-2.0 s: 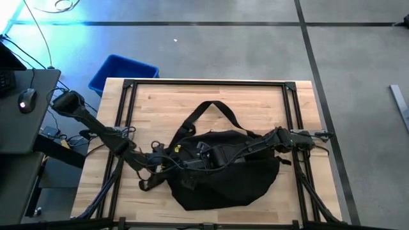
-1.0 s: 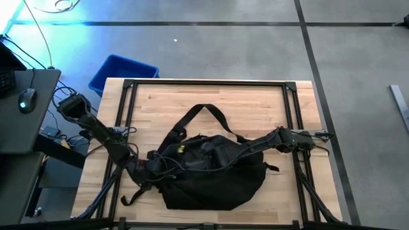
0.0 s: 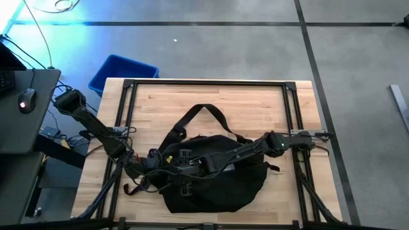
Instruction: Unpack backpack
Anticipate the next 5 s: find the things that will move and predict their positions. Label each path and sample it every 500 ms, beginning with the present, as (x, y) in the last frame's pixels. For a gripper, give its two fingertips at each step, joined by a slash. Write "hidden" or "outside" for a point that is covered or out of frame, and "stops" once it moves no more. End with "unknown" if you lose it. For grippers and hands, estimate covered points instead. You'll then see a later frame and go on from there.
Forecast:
black backpack: (209, 171) (210, 171) (211, 171) (209, 171) (204, 170) (195, 170) (190, 173) (191, 172) (194, 169) (203, 164) (196, 159)
robot's left gripper: (165, 176)/(165, 176) (163, 174)/(163, 174) (160, 172)/(160, 172) (160, 173)/(160, 173) (156, 170)/(156, 170) (145, 167)/(145, 167) (138, 168)/(138, 168) (141, 167)/(141, 167) (146, 181)/(146, 181) (154, 158)/(154, 158) (173, 119)/(173, 119)
robot's right gripper: (175, 176)/(175, 169) (179, 169)/(179, 169) (179, 172)/(179, 171) (172, 172)/(173, 171) (191, 164)/(191, 164) (217, 167)/(217, 167) (251, 169)/(251, 169) (260, 174)/(260, 174) (248, 143)/(252, 139) (242, 154)/(243, 148) (217, 169)/(218, 164)

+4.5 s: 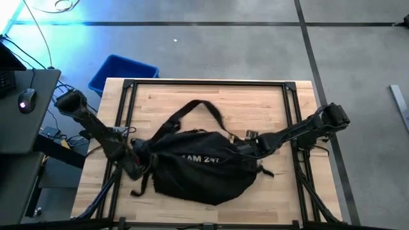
black backpack: (203, 164) (196, 159) (194, 153) (196, 147) (200, 136) (205, 117) (207, 115) (208, 112) stops
robot's left gripper: (154, 158)/(154, 158) (173, 119)/(173, 119) (165, 125)/(165, 125) (162, 121)/(162, 121) (163, 125)/(163, 125) (160, 102)/(160, 102) (168, 88)/(168, 88) (156, 97)/(158, 98) (140, 107)/(141, 107) (121, 110)/(121, 110) (117, 109)/(117, 109)
robot's right gripper: (242, 154)/(243, 148) (217, 169)/(218, 164) (209, 158)/(209, 151) (225, 127)/(229, 121) (229, 154)/(230, 147) (238, 116)/(243, 113) (241, 113)/(246, 110) (258, 105)/(261, 100) (300, 111)/(303, 109) (301, 119)/(303, 116) (268, 121)/(271, 117)

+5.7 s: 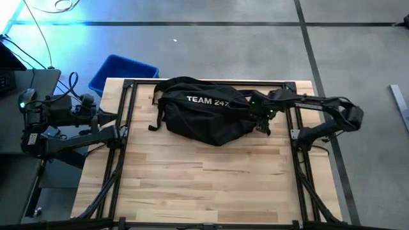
black backpack: (209, 111) (210, 114) (211, 116) (211, 123) (210, 131) (210, 141) (207, 157) (192, 140) (192, 137) (198, 142) (202, 149)
robot's left gripper: (120, 116)/(120, 116) (120, 102)/(120, 102) (164, 90)/(164, 90) (202, 109)/(202, 109) (205, 148)/(205, 148) (186, 130)/(186, 130) (179, 125)/(179, 125) (171, 119)/(171, 119) (164, 117)/(164, 117) (164, 141)/(164, 141) (173, 161)/(173, 161)
robot's right gripper: (259, 125)/(262, 116) (254, 125)/(255, 122) (252, 125)/(253, 125) (222, 120)/(223, 119) (213, 95)/(213, 94) (212, 110)/(213, 109) (220, 143)/(221, 142) (205, 98)/(206, 98) (205, 93)/(206, 93) (209, 96)/(211, 95) (216, 114)/(220, 109)

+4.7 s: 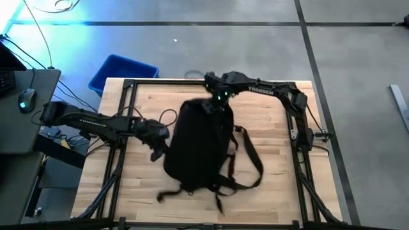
black backpack: (201, 146) (203, 151) (205, 156) (205, 155) (204, 150) stops
robot's left gripper: (171, 153)/(171, 153) (174, 161)/(174, 161) (181, 150)/(181, 150) (176, 155)/(176, 155) (178, 146)/(178, 146) (176, 136)/(176, 136) (126, 95)/(126, 95) (140, 110)/(140, 110) (158, 120)/(158, 120) (161, 122)/(161, 122) (162, 122)/(162, 122)
robot's right gripper: (212, 108)/(214, 107) (205, 102)/(212, 96) (198, 119)/(204, 113) (197, 101)/(203, 101) (196, 99)/(201, 93) (260, 102)/(265, 94) (297, 102)/(300, 97) (266, 122)/(266, 116) (257, 124)/(256, 118) stops

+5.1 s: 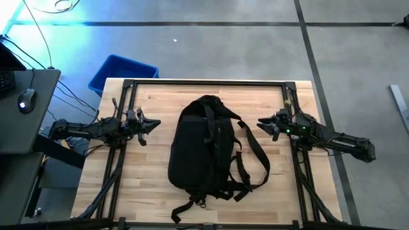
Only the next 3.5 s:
robot's left gripper: (161, 122)/(161, 122) (160, 122)/(160, 122) (160, 118)/(160, 118) (160, 118)/(160, 118) (161, 124)/(161, 124) (162, 133)/(162, 133) (161, 135)/(161, 135) (161, 138)/(161, 138)

